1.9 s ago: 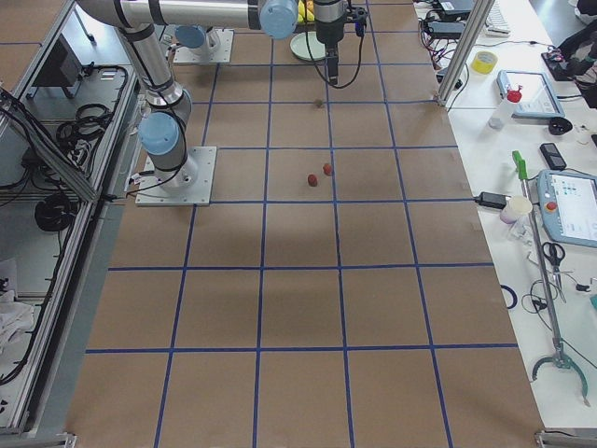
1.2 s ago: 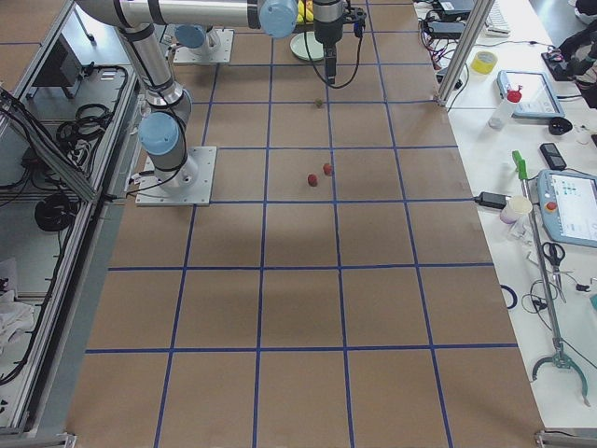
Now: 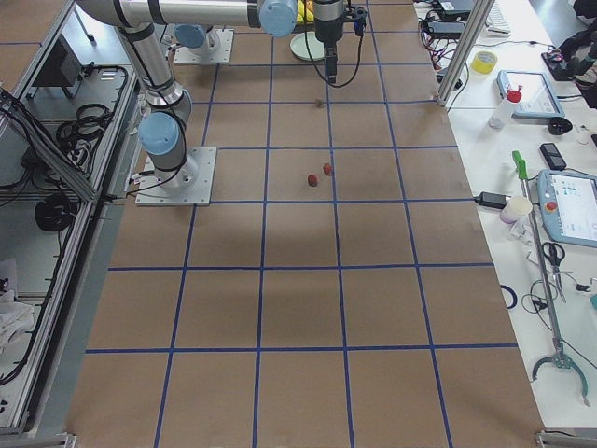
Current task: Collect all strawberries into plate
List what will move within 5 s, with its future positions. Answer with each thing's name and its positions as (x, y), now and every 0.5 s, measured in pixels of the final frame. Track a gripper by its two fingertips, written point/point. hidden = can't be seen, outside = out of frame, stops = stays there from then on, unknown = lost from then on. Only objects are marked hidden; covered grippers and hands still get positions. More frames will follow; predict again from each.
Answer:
robot's right gripper: (331, 64)/(333, 83) (330, 70)/(331, 89) (332, 79)/(331, 96) (322, 89)/(321, 104) (318, 97)/(317, 111) (318, 100)/(317, 109) (319, 96)/(319, 102) (314, 71)/(313, 78) (310, 68)/(308, 78) (313, 73)/(312, 89) (333, 100)/(333, 117)

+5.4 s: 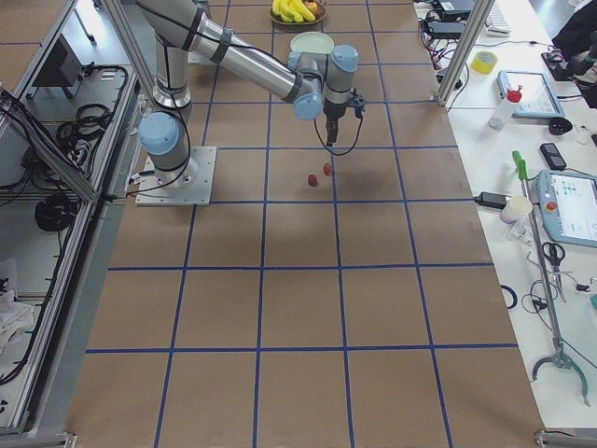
strawberry: (327, 169) (327, 169) (327, 169) (327, 169) (327, 160) (327, 150) (325, 138) (315, 115) (305, 92) stops
robot's right gripper: (329, 128)/(329, 145) (326, 149)/(329, 165) (323, 157)/(326, 171) (325, 165)/(326, 173) (327, 166)/(328, 174) (328, 166)/(329, 171) (322, 130)/(322, 136) (299, 91)/(298, 97) (297, 78)/(296, 85) (304, 74)/(301, 91) (319, 106)/(317, 121)

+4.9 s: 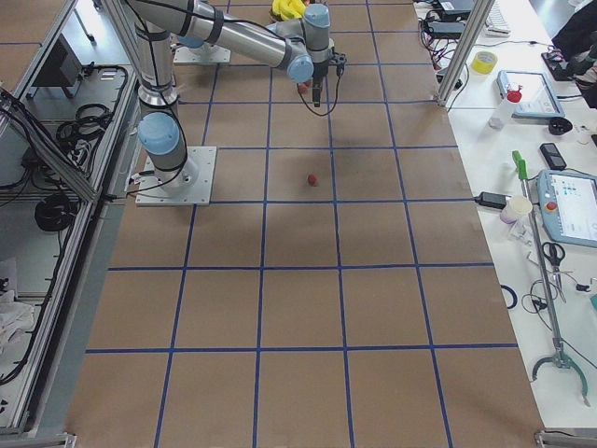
strawberry: (312, 180) (312, 180) (312, 180) (312, 176) (312, 169) (312, 156) (312, 129) (312, 102) (315, 84) stops
robot's right gripper: (319, 100)/(317, 115) (314, 154)/(314, 169) (312, 170)/(312, 185) (310, 175)/(310, 186) (309, 177)/(309, 183) (313, 147)/(313, 154) (312, 98)/(311, 104) (311, 77)/(310, 83) (311, 74)/(307, 87) (316, 60)/(312, 77) (329, 52)/(327, 70)

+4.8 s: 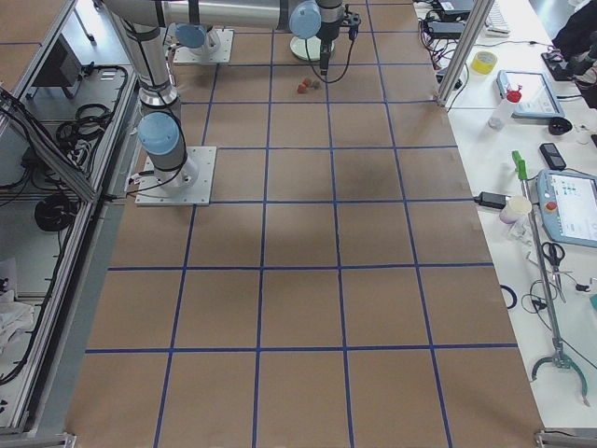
robot's left gripper: outside/(311, 6) outside/(317, 8) (328, 20)/(330, 32) (330, 52)/(328, 62) (322, 68)/(318, 78) (319, 77)/(315, 86) (317, 84)/(314, 89) (321, 78)/(320, 82) (336, 47)/(334, 51) (330, 32)/(329, 35) (316, 35)/(315, 38)
robot's right gripper: (325, 57)/(323, 75) (329, 40)/(328, 59) (332, 39)/(332, 58) (338, 42)/(339, 60) stops

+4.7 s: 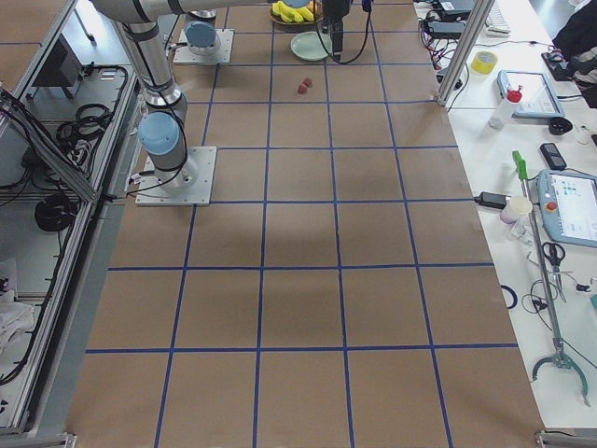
strawberry: (307, 82) (307, 82) (307, 82) (307, 82) (307, 82) (307, 82) (307, 82) (307, 82) (308, 77) (310, 61) (313, 45)
robot's left gripper: (325, 31)/(324, 35) (313, 37)/(312, 40) (317, 30)/(315, 38) (322, 34)/(322, 44) (315, 50)/(320, 62) (308, 66)/(315, 78) (304, 73)/(311, 84) (302, 78)/(307, 87) (307, 79)/(309, 83) (323, 50)/(325, 54) (317, 37)/(317, 41)

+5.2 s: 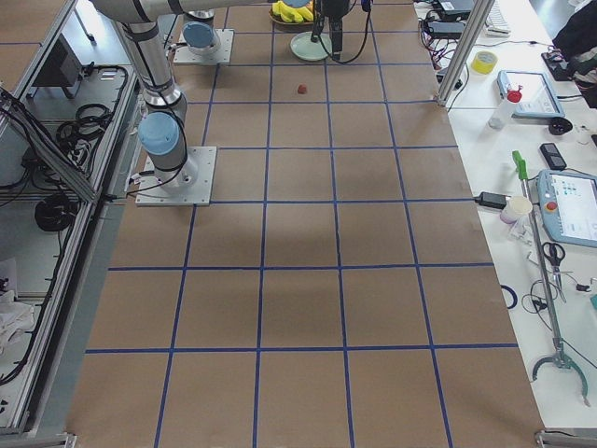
strawberry: (302, 89) (302, 89) (302, 89) (302, 89) (302, 89) (302, 89) (308, 76) (315, 60) (322, 44) (311, 45) (300, 46)
robot's left gripper: (312, 40)/(312, 43) (311, 35)/(312, 43) (317, 33)/(320, 43) (314, 53)/(318, 64) (305, 73)/(311, 84) (297, 82)/(305, 93) (296, 88)/(300, 95) (307, 80)/(310, 84) (318, 46)/(320, 50) (315, 39)/(316, 43) (317, 30)/(320, 40)

